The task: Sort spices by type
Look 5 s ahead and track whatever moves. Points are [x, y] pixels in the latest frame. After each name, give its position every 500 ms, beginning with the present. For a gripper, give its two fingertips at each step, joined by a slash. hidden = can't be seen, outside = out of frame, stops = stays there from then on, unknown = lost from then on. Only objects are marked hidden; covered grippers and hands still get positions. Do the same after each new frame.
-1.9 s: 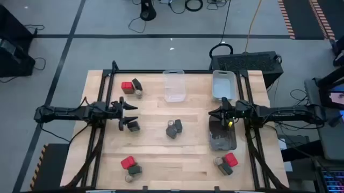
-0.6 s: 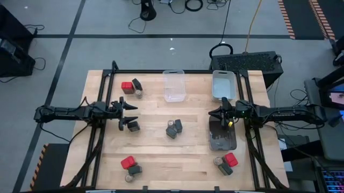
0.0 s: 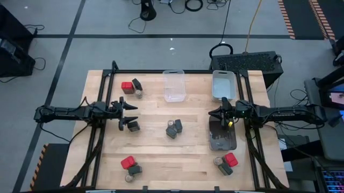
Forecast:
robot's left gripper: [138, 109]/[138, 118] [138, 109]/[138, 118] [138, 108]/[139, 117] [138, 106]/[139, 114] [138, 106]/[138, 113] [137, 110]/[135, 117] [150, 114]/[149, 124] [167, 121]/[165, 132] [174, 128]/[169, 138] stops
robot's right gripper: [208, 113]/[208, 113] [208, 113]/[208, 113] [208, 113]/[208, 113] [207, 110]/[207, 110] [201, 105]/[201, 105] [185, 118]/[185, 118] [193, 128]/[193, 128] [198, 129]/[198, 129] stops

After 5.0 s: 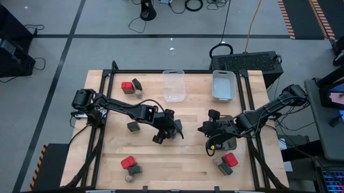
dark gray spice box: [171, 132] [171, 132] [171, 132] [168, 126] [167, 103] [171, 81] [174, 73] [172, 73] [170, 73] stops
robot's left gripper: [174, 126]/[170, 135] [174, 128]/[170, 137] [173, 129]/[171, 134] [169, 124]/[167, 128] [165, 99]/[164, 104] [170, 74]/[170, 79] [174, 67]/[174, 71] [172, 71]/[172, 75] [170, 69]/[170, 73] stops

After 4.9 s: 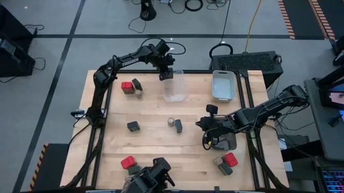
robot's left gripper: [168, 70]/[169, 73] [168, 69]/[169, 75] [168, 68]/[169, 75] [162, 79]/[163, 86] [147, 96]/[149, 104] [137, 102]/[140, 110] [133, 107]/[135, 116] [132, 112]/[133, 121] [133, 117]/[135, 125] stops
robot's right gripper: [196, 123]/[196, 123] [196, 123]/[196, 123] [196, 123]/[196, 123] [196, 124]/[196, 124] [198, 123]/[198, 123] [196, 125]/[196, 125] [192, 126]/[192, 126] [185, 134]/[185, 134] [191, 126]/[191, 126] stops

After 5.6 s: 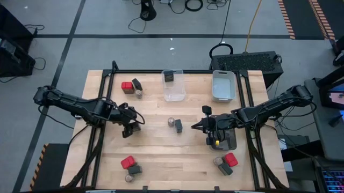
dark gray spice box: [134, 126] [134, 126] [134, 126] [134, 126] [137, 123] [153, 102] [163, 89] [167, 84] [169, 82] stops
robot's left gripper: [136, 119]/[137, 127] [135, 120]/[136, 128] [135, 122]/[136, 130] [134, 123]/[136, 130] [135, 121]/[135, 126] [152, 97]/[153, 102] [161, 85]/[162, 89] [170, 77]/[171, 81] stops
robot's right gripper: [191, 127]/[191, 127] [192, 127]/[192, 127] [192, 127]/[192, 127] [192, 127]/[192, 127] [192, 127]/[192, 127] [191, 122]/[191, 122] [192, 107]/[192, 107] stops

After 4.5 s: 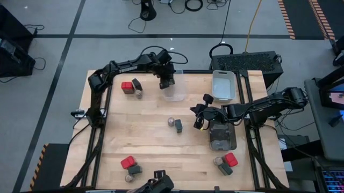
robot's left gripper: [169, 77]/[169, 81] [169, 77]/[169, 80] [168, 75]/[169, 80] [168, 75]/[169, 81] [165, 69]/[166, 76] [146, 78]/[148, 85] [139, 99]/[140, 107] [142, 125]/[142, 134] [145, 152]/[143, 162] [144, 161]/[142, 171] [141, 163]/[140, 173]
robot's right gripper: [190, 108]/[190, 108] [190, 108]/[190, 108] [190, 108]/[190, 108] [191, 108]/[191, 108] [190, 109]/[190, 109] [190, 110]/[190, 110] [190, 111]/[190, 111] [190, 111]/[190, 111] [188, 113]/[188, 113] [183, 125]/[183, 125] [183, 125]/[183, 125]

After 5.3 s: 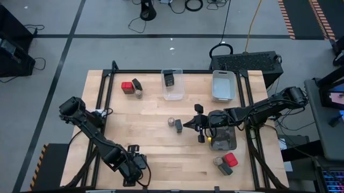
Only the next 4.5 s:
dark gray spice box: hidden hidden hidden hidden hidden hidden hidden [168, 90] [171, 80] [172, 84]
robot's left gripper: [141, 164]/[140, 173] [139, 163]/[138, 173] [138, 163]/[137, 173] [137, 165]/[136, 174] [137, 166]/[136, 172] [145, 162]/[143, 168] [156, 128]/[154, 133] [167, 83]/[167, 88] [170, 78]/[170, 82] [170, 80]/[170, 84]

